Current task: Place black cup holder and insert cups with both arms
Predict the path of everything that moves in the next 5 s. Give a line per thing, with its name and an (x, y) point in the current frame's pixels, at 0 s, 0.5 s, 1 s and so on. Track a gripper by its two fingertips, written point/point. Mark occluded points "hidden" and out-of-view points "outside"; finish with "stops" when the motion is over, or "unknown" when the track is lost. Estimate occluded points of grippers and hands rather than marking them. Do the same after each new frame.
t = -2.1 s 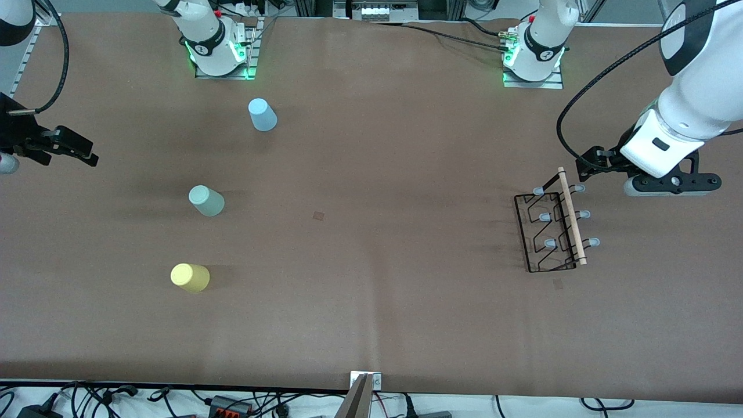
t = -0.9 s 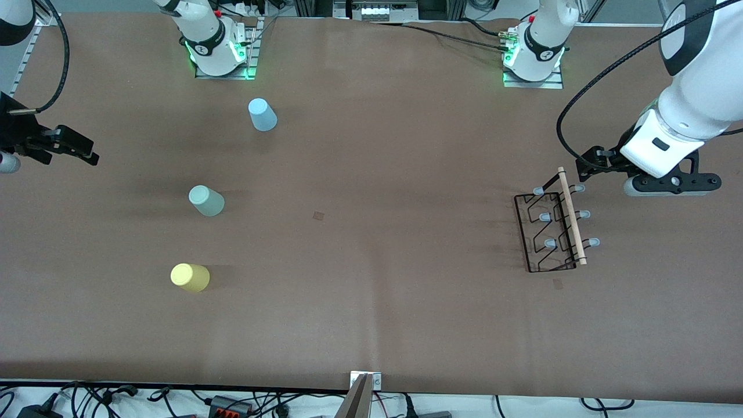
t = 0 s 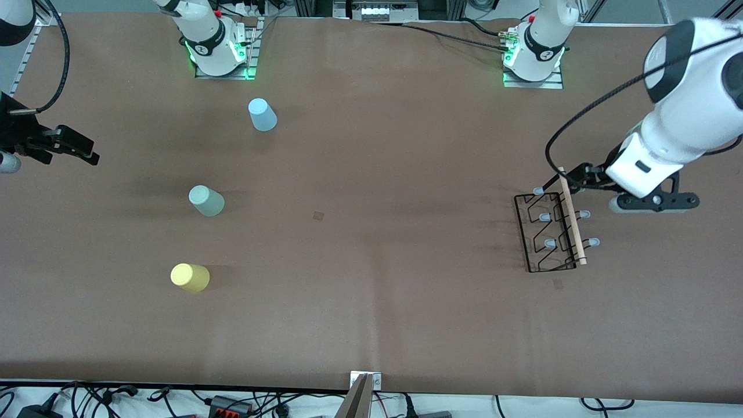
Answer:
black wire cup holder with wooden handle: (554, 225) (554, 225) (554, 225) (554, 225) (553, 225) (545, 222) (497, 207) (452, 194) (417, 190) (382, 185) (371, 183)
robot's left gripper: (573, 190)/(615, 189) (561, 219)/(598, 217) (551, 219)/(580, 218) (553, 217)/(574, 216) (566, 219)/(573, 219) (563, 217)/(568, 217) (512, 199)/(518, 200) (454, 183)/(460, 183) (403, 175)/(409, 175) (377, 174)/(382, 174) (363, 172)/(369, 173)
robot's right gripper: (51, 160)/(95, 161) (52, 160)/(96, 161) (71, 169)/(111, 170) (107, 177)/(145, 178) (139, 185)/(175, 186) (157, 193)/(191, 193) (171, 193)/(202, 194) (178, 195)/(208, 197) (183, 196)/(212, 198) (188, 195)/(211, 196) (183, 198)/(204, 199)

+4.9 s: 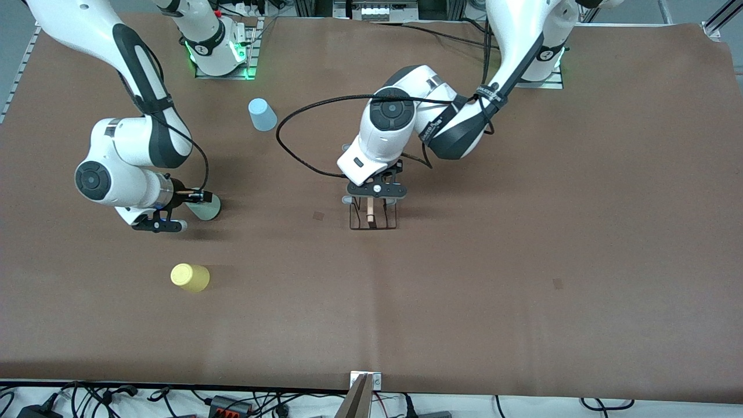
pale green cup: (203, 204) (189, 209) (220, 200) (275, 169) (325, 141) (341, 135) (344, 140) (345, 146) stops
robot's left gripper: (367, 175)/(373, 175) (357, 175)/(380, 176) (447, 185)/(488, 183) (506, 170)/(549, 164) (519, 175)/(563, 171) (564, 189)/(607, 188) (568, 180)/(611, 181) stops
robot's right gripper: (187, 198)/(207, 199) (170, 203)/(193, 203) (197, 196)/(221, 194) (257, 164)/(281, 161) (311, 128)/(336, 125) (324, 126)/(348, 122) (328, 130)/(351, 127) (330, 134)/(352, 132) (334, 137)/(357, 134) (310, 143)/(344, 145) (223, 206)/(255, 217)

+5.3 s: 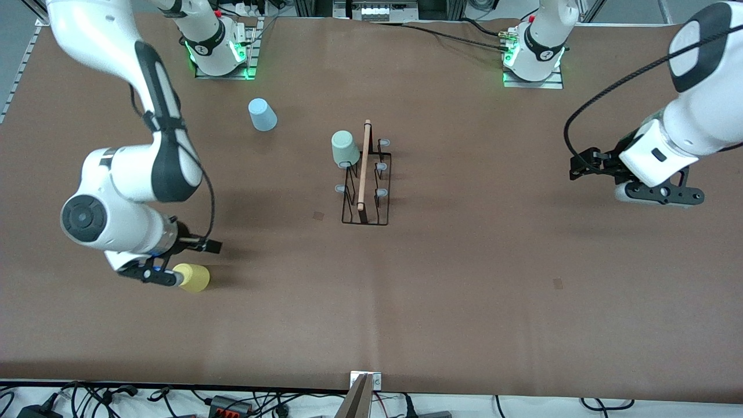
yellow cup: (190, 278) (190, 278) (190, 278) (188, 279) (212, 263) (273, 229) (313, 203) (332, 193) (341, 192) stops
robot's left gripper: (572, 176)/(614, 180) (580, 182)/(622, 190) (584, 184)/(627, 191) (593, 189)/(638, 193) (592, 189)/(636, 191) (592, 188)/(637, 190) (586, 178)/(631, 181) stops
robot's right gripper: (183, 239)/(216, 247) (155, 267)/(188, 267) (163, 271)/(196, 272) (171, 274)/(193, 273) (191, 262)/(214, 260) (254, 223)/(279, 221) (303, 192)/(328, 191) (318, 185)/(342, 183) (323, 186)/(346, 185) (330, 186)/(353, 185) (320, 187)/(354, 187)

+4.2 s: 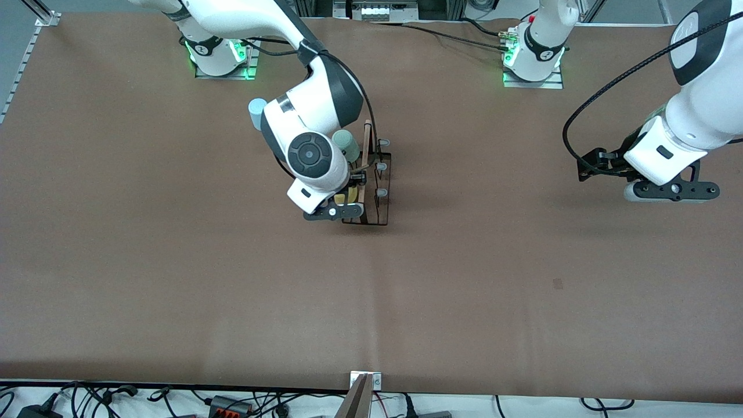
robot's left gripper: (581, 177)/(625, 178) (582, 180)/(627, 181) (582, 180)/(626, 181) (581, 180)/(626, 181) (581, 179)/(626, 181) (579, 178)/(624, 180) (579, 178)/(624, 180) (579, 177)/(624, 179) (579, 177)/(624, 179) (579, 173)/(623, 175) (599, 180)/(635, 179)
robot's right gripper: (328, 186)/(351, 184) (329, 186)/(352, 185) (315, 189)/(350, 190) (251, 200)/(290, 206) (196, 214)/(235, 225) (98, 218)/(140, 226) (32, 204)/(76, 208) (29, 185)/(74, 188) (41, 163)/(85, 167) (39, 157)/(84, 160) (40, 154)/(85, 157)

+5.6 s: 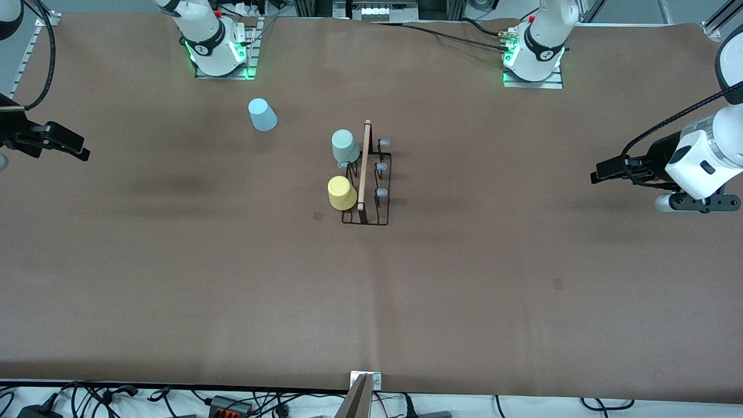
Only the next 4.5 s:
robot's left gripper: (593, 179)/(631, 180) (595, 179)/(633, 181) (607, 181)/(644, 186) (612, 183)/(648, 187) (615, 184)/(649, 187) (614, 186)/(647, 189) (598, 186)/(637, 190) (562, 179)/(607, 181) (588, 163)/(632, 161) (585, 157)/(628, 154)

